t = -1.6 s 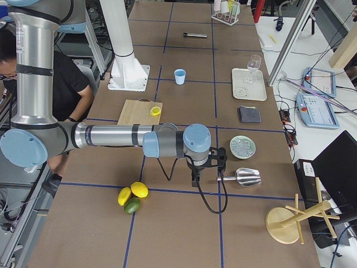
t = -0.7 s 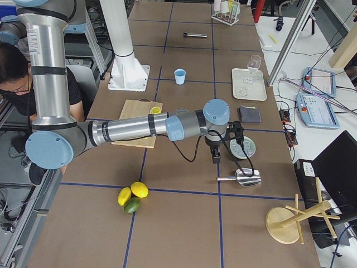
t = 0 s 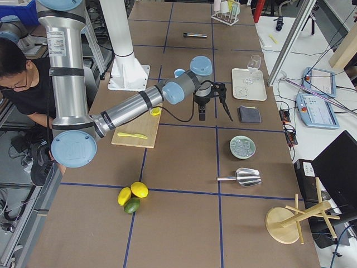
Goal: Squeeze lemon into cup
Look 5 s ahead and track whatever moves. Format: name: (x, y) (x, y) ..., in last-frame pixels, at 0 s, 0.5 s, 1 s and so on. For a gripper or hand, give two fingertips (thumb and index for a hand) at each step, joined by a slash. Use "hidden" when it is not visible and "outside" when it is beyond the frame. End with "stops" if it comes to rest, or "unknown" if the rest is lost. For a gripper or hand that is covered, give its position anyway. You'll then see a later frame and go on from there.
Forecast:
hand on the left: outside outside (47, 147)/(46, 151) (51, 146)/(49, 150) (52, 156)/(49, 160) (51, 171)/(48, 177) (51, 173)/(48, 178) (51, 173)/(48, 179) (50, 173)/(47, 179) (49, 174)/(46, 179) outside
robot's left gripper: outside outside (206, 1)/(205, 5) (206, 6)/(205, 10) stops
robot's right gripper: (204, 107)/(204, 122) (186, 94)/(184, 107) (172, 96)/(170, 108) (162, 101)/(160, 113) (158, 104)/(157, 115) (156, 105)/(155, 116) (155, 106)/(154, 116) (154, 107)/(153, 116) (154, 108)/(154, 115) (154, 107)/(153, 113) (154, 105)/(153, 111)

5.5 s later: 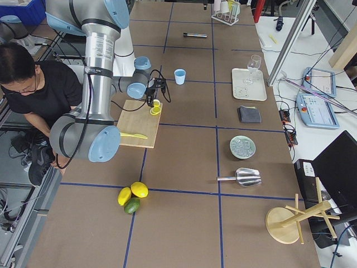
lemon slice: (156, 103) (160, 91) (166, 78) (177, 66) (182, 64) (181, 69) hidden hidden hidden hidden hidden
hand on the left: outside outside (73, 136)/(74, 140) (74, 139)/(75, 144) (74, 148)/(74, 154) (73, 157)/(71, 164) stops
robot's left gripper: (205, 7)/(204, 11) (205, 7)/(204, 11) (205, 7)/(204, 11) (205, 7)/(204, 11) (206, 8)/(205, 12) (206, 8)/(205, 12) (206, 8)/(205, 12) (205, 11)/(205, 15) (201, 19)/(201, 23) (198, 23)/(197, 28) (198, 29)/(197, 34)
robot's right gripper: (153, 100)/(152, 107) (155, 91)/(154, 98) (164, 68)/(164, 75) (176, 58)/(175, 64) (180, 62)/(179, 67) (178, 67)/(177, 72) (179, 64)/(176, 72) (184, 66)/(182, 75) (202, 76)/(201, 86) (213, 85)/(215, 96) (219, 93)/(222, 106)

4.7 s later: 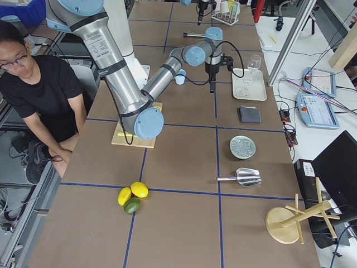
metal muddler with black tip: (195, 35) (195, 35) (195, 35) (196, 35) (199, 32) (204, 32) (211, 34) (209, 37) (203, 41) (196, 45) (189, 49)
robot's left gripper: (198, 24)/(197, 29) (198, 31)/(196, 36) (196, 34)/(195, 39) (196, 36)/(195, 38) (200, 33)/(199, 34) (209, 29)/(208, 31) (213, 36)/(212, 38) (211, 39)/(209, 40) (204, 43)/(203, 43) (196, 46)/(195, 47) (192, 50)/(190, 51)
robot's right gripper: (216, 88)/(218, 100) (220, 93)/(222, 107) (220, 92)/(223, 106) (221, 90)/(223, 104) (221, 90)/(224, 105) (221, 97)/(223, 112) (215, 119)/(217, 134) (201, 145)/(203, 163) (188, 159)/(190, 178) (188, 162)/(190, 182) (194, 164)/(196, 183)

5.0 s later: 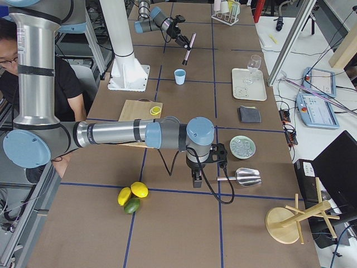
metal muddler with black tip: (189, 49) (188, 52) (187, 55) (186, 57) (185, 60) (184, 62) (183, 65) (182, 67) (187, 60) (193, 51) (200, 40)
robot's left gripper: (192, 50)/(190, 51) (191, 52)/(189, 53) (191, 55)/(189, 56) (188, 58)/(185, 60) (187, 61)/(185, 62) (186, 62)/(184, 64) (185, 67)/(182, 69) (184, 67)/(182, 69) (186, 62)/(184, 63) (197, 52)/(195, 53) (205, 41)/(203, 42)

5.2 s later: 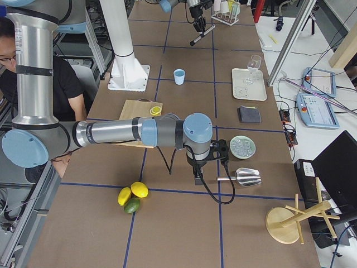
metal muddler with black tip: (202, 35) (199, 33) (195, 32) (192, 31) (192, 34) (192, 37) (192, 34) stops
robot's left gripper: (204, 37)/(203, 38) (202, 29)/(202, 31) (197, 30)/(196, 32) (192, 31)/(192, 33) (191, 33)/(191, 36) (192, 34)/(192, 38) (198, 27)/(198, 35) (211, 8)/(212, 15) outside outside outside
robot's right gripper: (196, 160)/(198, 180) (197, 159)/(199, 180) (198, 157)/(200, 178) (199, 154)/(200, 174) (199, 153)/(200, 173) (199, 152)/(201, 173) (199, 152)/(201, 173) (199, 152)/(200, 173) (199, 154)/(200, 174) (196, 158)/(197, 179) (196, 159)/(197, 179)

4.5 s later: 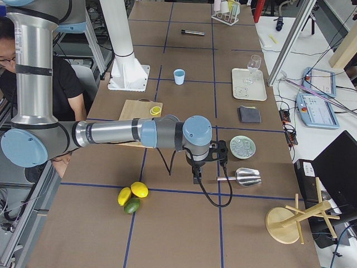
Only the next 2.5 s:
robot's right gripper: (196, 158)/(197, 179) (196, 159)/(197, 179) (196, 161)/(197, 181) (196, 163)/(196, 184) stops

